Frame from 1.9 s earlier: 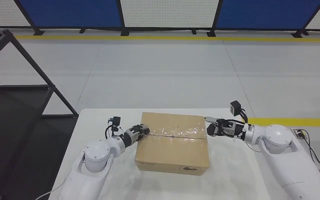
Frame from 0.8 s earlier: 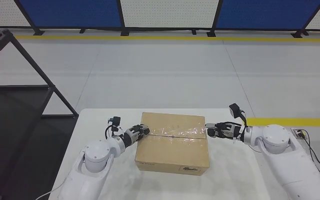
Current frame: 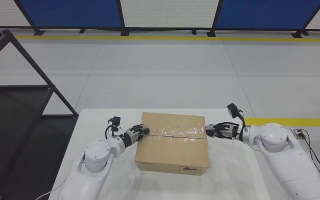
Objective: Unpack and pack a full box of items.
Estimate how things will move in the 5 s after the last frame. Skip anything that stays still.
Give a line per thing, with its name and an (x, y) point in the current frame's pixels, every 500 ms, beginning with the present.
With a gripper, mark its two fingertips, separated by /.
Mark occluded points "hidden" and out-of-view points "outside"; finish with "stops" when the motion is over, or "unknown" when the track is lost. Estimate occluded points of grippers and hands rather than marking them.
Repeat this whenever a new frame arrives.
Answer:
clear packing tape: (174, 133) (174, 133) (174, 133) (174, 133) (173, 133) (171, 133) (170, 132) (168, 132) (166, 132) (163, 131) (162, 131)
right gripper: (205, 128)/(206, 132) (205, 128)/(206, 132) (205, 128)/(206, 131) (203, 128)/(204, 131) (200, 128)/(201, 131) (196, 127)/(197, 130) (191, 126)/(192, 129) (186, 126)/(187, 129) (180, 126)/(181, 129) (174, 126)/(174, 129) (171, 124)/(172, 127)

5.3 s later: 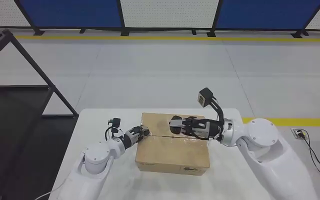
clear packing tape: (162, 130) (162, 128) (162, 127) (165, 127) (168, 127) (172, 129) (175, 130) (177, 132) stops
right gripper: (169, 123)/(170, 126) (170, 120)/(171, 124) (172, 118)/(173, 121) (177, 117)/(178, 121) (186, 118)/(186, 122) (194, 121)/(194, 125) (201, 125)/(201, 128) (206, 127)/(206, 131) (210, 129)/(210, 132) (211, 130)/(211, 134) (212, 133)/(212, 136)

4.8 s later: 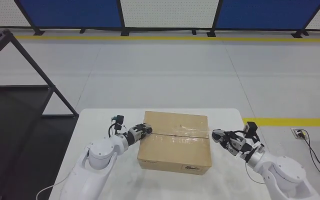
right gripper: (213, 131)/(213, 135) (211, 134)/(211, 138) (212, 127)/(211, 136) (215, 120)/(213, 137) (210, 119)/(210, 133) (207, 124)/(208, 129) (207, 125)/(207, 129) (208, 123)/(209, 128) (208, 123)/(212, 128) (209, 123)/(216, 128) (209, 124)/(217, 128)

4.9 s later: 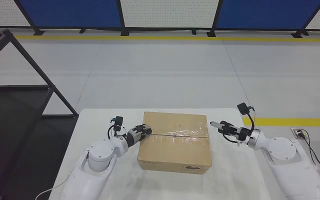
clear packing tape: (177, 133) (177, 133) (177, 133) (176, 133) (176, 133) (175, 132) (172, 132) (169, 132) (165, 132) (161, 131) (158, 130)
left gripper: (150, 129)/(150, 132) (150, 129)/(151, 132) (150, 129)/(150, 132) (150, 130)/(150, 133) (150, 130)/(151, 133) (151, 130)/(151, 133) (151, 131)/(151, 134) (151, 131)/(151, 134) (147, 129)/(147, 132) (135, 128)/(135, 131) (129, 130)/(129, 133)
right gripper: (210, 123)/(218, 128) (205, 126)/(213, 128) (206, 126)/(208, 126) (206, 125)/(207, 126) (205, 125)/(207, 126) (201, 124)/(203, 125) (192, 124)/(193, 124) (182, 123)/(184, 124) (177, 123)/(178, 124) (172, 122)/(174, 122) (165, 119)/(166, 120)

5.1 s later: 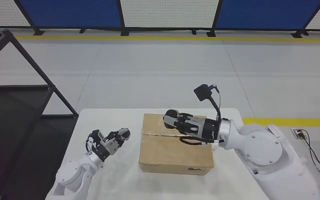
clear packing tape: (158, 129) (156, 129) (154, 132) (159, 134) (165, 134) (170, 135) (175, 135) stops
left gripper: (129, 130)/(129, 134) (131, 130)/(131, 133) (130, 131)/(130, 134) (134, 132)/(134, 136) (139, 132)/(139, 135) (142, 132)/(142, 135) (143, 131)/(143, 135) stops
right gripper: (163, 118)/(165, 119) (163, 119)/(165, 120) (159, 123)/(161, 124) (171, 123)/(173, 124) (182, 123)/(183, 124) (195, 124)/(197, 125) (206, 125)/(207, 126) (210, 125)/(211, 127) (214, 126)/(215, 127) stops

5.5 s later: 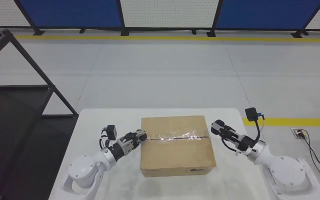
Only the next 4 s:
right gripper: (212, 125)/(213, 126) (187, 128)/(189, 129) (174, 133)/(176, 134) (162, 136)/(163, 137) (158, 136)/(160, 137) (157, 137)/(159, 138) (158, 136)/(160, 137) (160, 136)/(162, 137) (161, 135)/(163, 136)

